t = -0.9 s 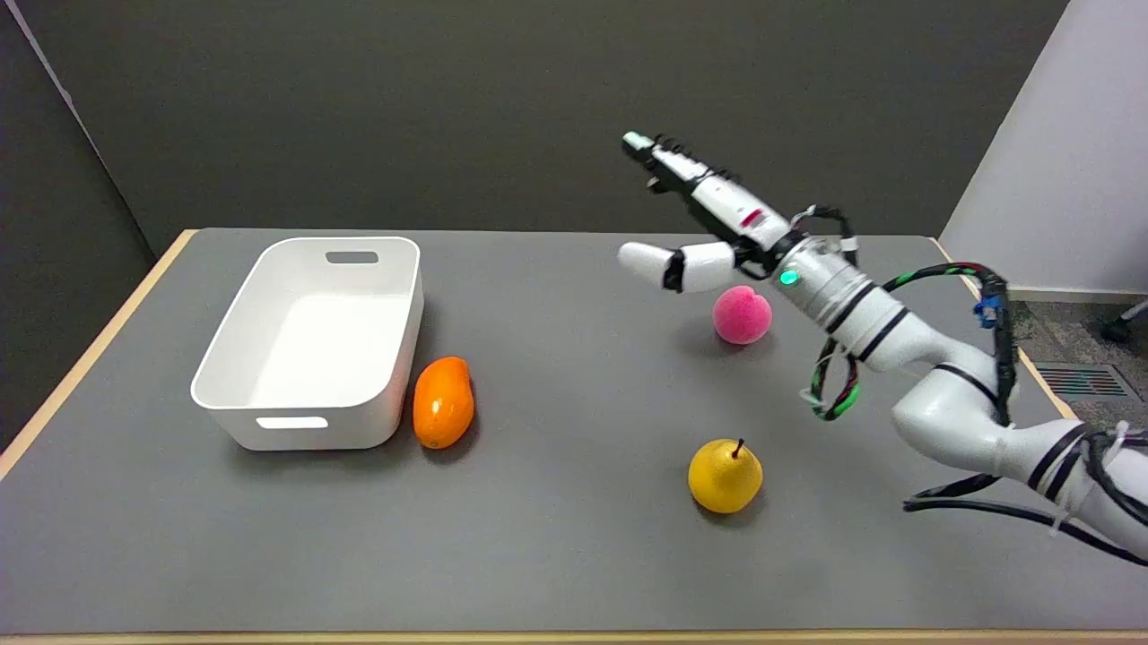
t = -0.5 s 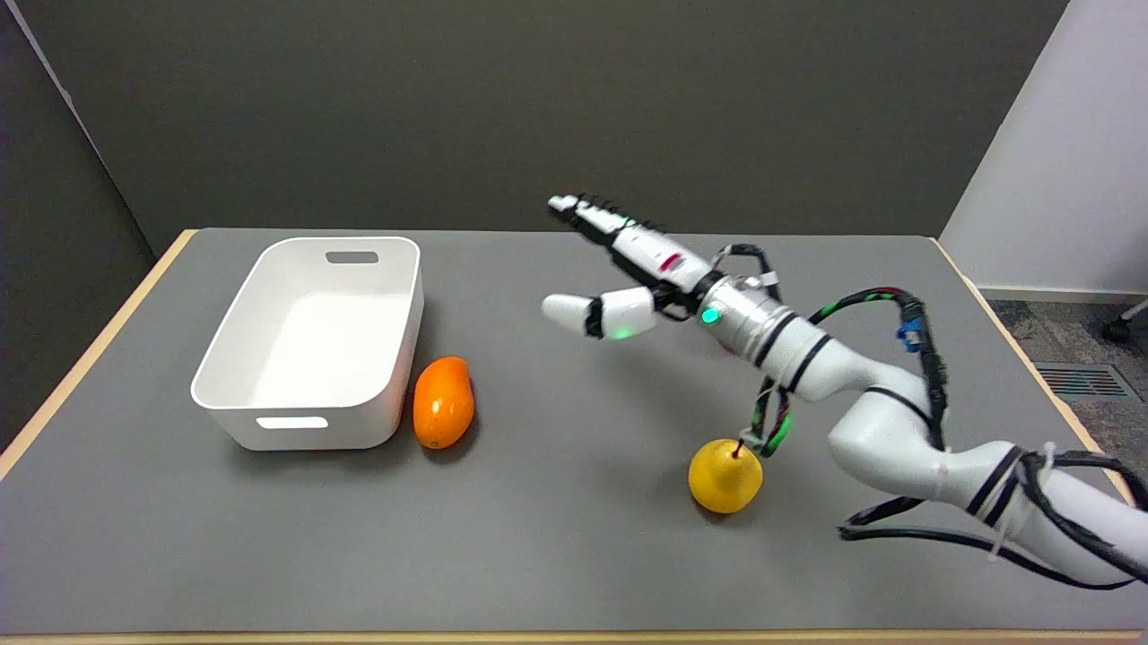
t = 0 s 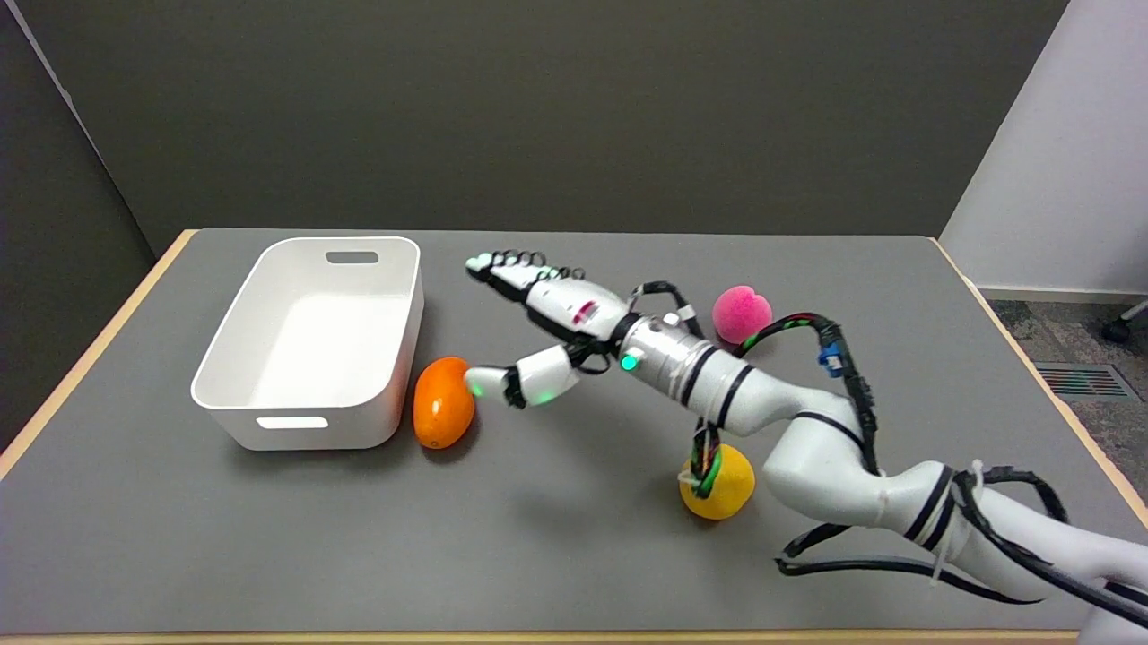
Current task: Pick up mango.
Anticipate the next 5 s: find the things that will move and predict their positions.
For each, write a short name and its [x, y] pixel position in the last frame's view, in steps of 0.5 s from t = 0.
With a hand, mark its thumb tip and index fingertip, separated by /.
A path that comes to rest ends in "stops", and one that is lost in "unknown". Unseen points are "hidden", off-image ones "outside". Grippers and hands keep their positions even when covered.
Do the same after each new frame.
orange mango: [443, 401] [443, 401] [443, 401] [443, 401] [443, 401] [442, 401] [440, 403] [450, 383] [459, 369] stops
white five-fingered robot hand: [468, 378]/[468, 263] [444, 398]/[443, 290] [420, 417]/[418, 317] [430, 421]/[424, 320] [437, 429]/[431, 328] [439, 439]/[432, 337] [438, 438]/[434, 343] [466, 390]/[462, 308] [507, 322]/[502, 252] [503, 299]/[500, 218] [460, 339]/[455, 242]

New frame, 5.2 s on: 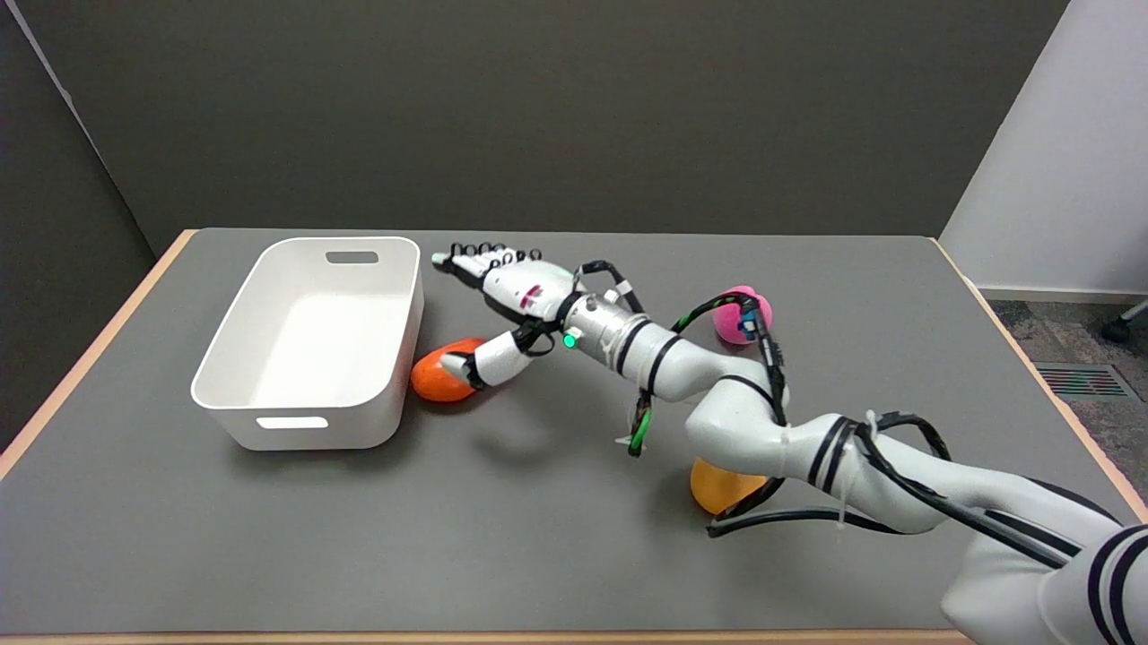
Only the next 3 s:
orange mango: [461, 371] [459, 367] [457, 374] [455, 381] [457, 375] [470, 318] [484, 260]
white five-fingered robot hand: [441, 360]/[434, 260] [439, 387]/[430, 294] [443, 401]/[439, 318] [447, 415]/[448, 341] [453, 415]/[459, 349] [467, 358]/[476, 291] [481, 301]/[493, 233]

